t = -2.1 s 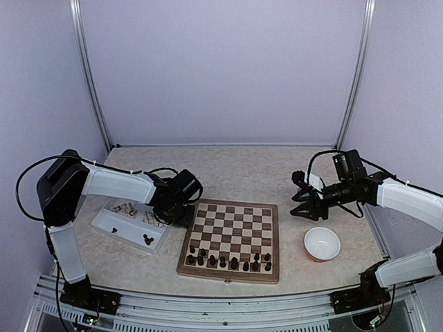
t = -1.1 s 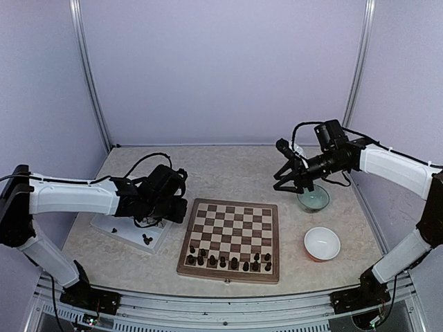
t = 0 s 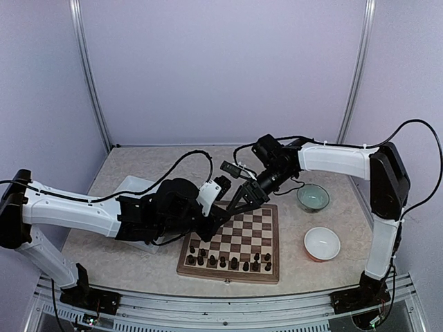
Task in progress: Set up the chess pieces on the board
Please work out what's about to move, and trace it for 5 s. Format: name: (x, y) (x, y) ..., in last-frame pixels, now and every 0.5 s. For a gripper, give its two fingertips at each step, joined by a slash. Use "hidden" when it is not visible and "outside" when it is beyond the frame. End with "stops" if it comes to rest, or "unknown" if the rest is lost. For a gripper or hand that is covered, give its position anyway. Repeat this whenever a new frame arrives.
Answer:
dark chess pawn: hidden hidden (232, 221) (238, 237) (244, 252) (242, 234) (252, 225) (258, 223) (256, 225) (251, 237) (248, 250)
robot's left gripper: (226, 214)/(229, 217) (227, 215)/(230, 218) (218, 210)/(226, 217) (179, 197)/(189, 202) (167, 195)/(178, 198) (165, 197)/(176, 199) (165, 198)/(177, 201) (169, 203)/(181, 206) (171, 205)/(183, 208) stops
robot's right gripper: (230, 213)/(229, 211) (227, 213)/(227, 213) (233, 216)/(233, 215) (243, 232)/(243, 231) (243, 251)/(243, 250) (240, 249)/(240, 247) (252, 213)/(254, 204) (256, 220)/(259, 210) (258, 222)/(259, 217) (253, 228)/(254, 226) (248, 250)/(248, 248)

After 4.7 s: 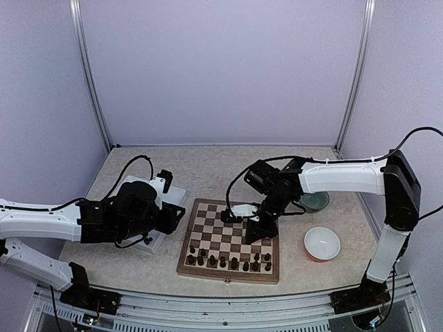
dark chess pawn: (248, 243) (247, 256) stops
dark chess pawn: (149, 241) (149, 241) (149, 241) (149, 241) (149, 241) (149, 241) (149, 241) (149, 241) (150, 233) (157, 206) (186, 198)
robot's left gripper: (173, 207)/(184, 210) (171, 205)/(182, 208) (170, 206)/(181, 209) (170, 206)/(181, 209) (168, 209)/(179, 212) (146, 230)/(157, 230) (139, 236)/(147, 234) (143, 238)/(149, 236) (146, 227)/(149, 227) (152, 199)/(154, 199) (187, 196)/(189, 196)
robot's right gripper: (248, 241)/(248, 239) (247, 256)/(246, 254) (245, 258)/(244, 256) (244, 261)/(243, 255) (241, 253)/(239, 244) (257, 212)/(256, 202) (258, 211)/(258, 203) (259, 214)/(258, 205) (257, 213)/(257, 204) (254, 208)/(253, 199) (243, 201)/(243, 194)

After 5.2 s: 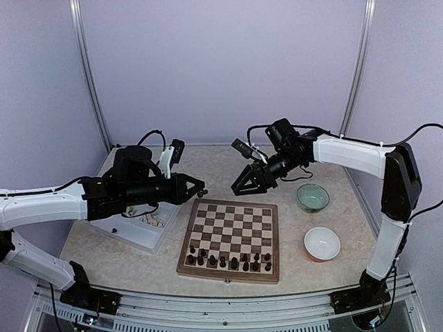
dark chess pawn: (202, 193) (215, 190) (217, 190) (218, 193) (227, 208) (227, 233) (232, 247) (233, 252) (235, 256) stops
robot's left gripper: (201, 184)/(203, 185) (213, 181)/(215, 181) (217, 179)/(218, 180) (216, 179)/(218, 180) (173, 160)/(175, 159) (160, 168)/(162, 168) (160, 173)/(162, 173) (159, 174)/(161, 174) (159, 176)/(161, 176) (160, 176)/(162, 176) (175, 190)/(177, 190)
robot's right gripper: (235, 193)/(233, 189) (228, 185)/(224, 185) (222, 190)/(219, 190) (220, 192)/(220, 192) (229, 210)/(229, 208) (228, 235)/(228, 233) (234, 247)/(233, 245) (235, 253)/(234, 251) (236, 255)/(235, 253) (237, 261)/(233, 251) (243, 223)/(240, 212)

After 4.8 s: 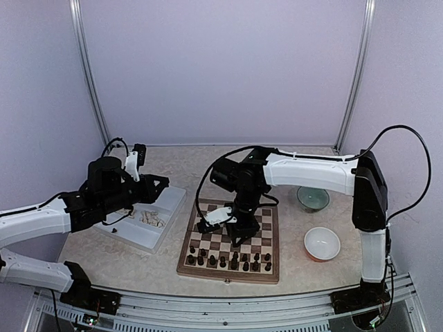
robot's left gripper: (165, 180)/(167, 180) (193, 201)/(195, 202) (207, 218)/(209, 219) (206, 221)/(209, 222) (202, 214)/(209, 217) (200, 223)/(208, 226) (201, 226)/(206, 228) (202, 224)/(206, 225) (206, 225)/(208, 226) (219, 240)/(222, 242) (224, 247)/(226, 249)
robot's right gripper: (236, 246)/(231, 235) (258, 212)/(256, 201) (270, 197)/(271, 186) (269, 198)/(270, 187) (272, 205)/(273, 194) (283, 204)/(285, 193) stops

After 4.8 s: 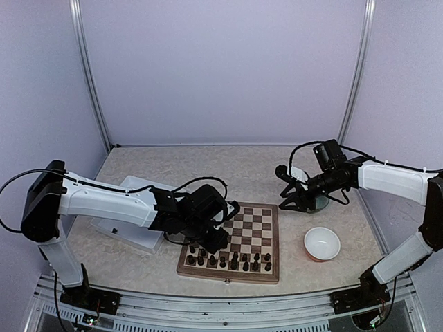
robot's left gripper: (224, 243)/(226, 244) (225, 248)/(227, 250) (226, 250)/(228, 252) (225, 251)/(227, 252) (223, 253)/(225, 255) (220, 249)/(226, 253) (211, 223)/(218, 227) (115, 220)/(126, 218) (112, 226)/(123, 224) (112, 230)/(121, 228) (128, 230)/(134, 229)
robot's right gripper: (281, 207)/(282, 196) (281, 207)/(282, 196) (281, 207)/(282, 196) (281, 207)/(282, 196) (281, 208)/(282, 197) (280, 209)/(282, 198) (280, 210)/(282, 199) (278, 207)/(279, 197) (277, 210)/(278, 200) (277, 211)/(278, 201) (276, 214)/(277, 205)

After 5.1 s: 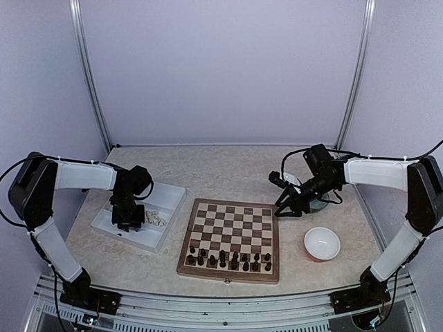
dark chess pawn: (119, 234) (116, 234) (114, 234) (116, 236) (126, 241) (139, 233) (169, 214) (209, 204) (220, 201) (222, 201) (224, 202)
robot's left gripper: (128, 230)/(137, 230) (116, 233)/(126, 232) (116, 227)/(127, 226) (104, 236)/(115, 235) (118, 242)/(121, 242) (135, 224)/(138, 224) (162, 211)/(164, 211) (208, 201)/(210, 200) (216, 200)/(218, 199) (220, 199)/(222, 198) (222, 201)/(224, 200)
robot's right gripper: (276, 215)/(277, 205) (276, 216)/(277, 207) (275, 217)/(276, 207) (275, 217)/(275, 208) (274, 219)/(274, 209) (273, 220)/(274, 210) (272, 218)/(273, 208) (249, 197)/(250, 192) (226, 200)/(229, 200) (223, 203)/(226, 205) (223, 205)/(225, 206)

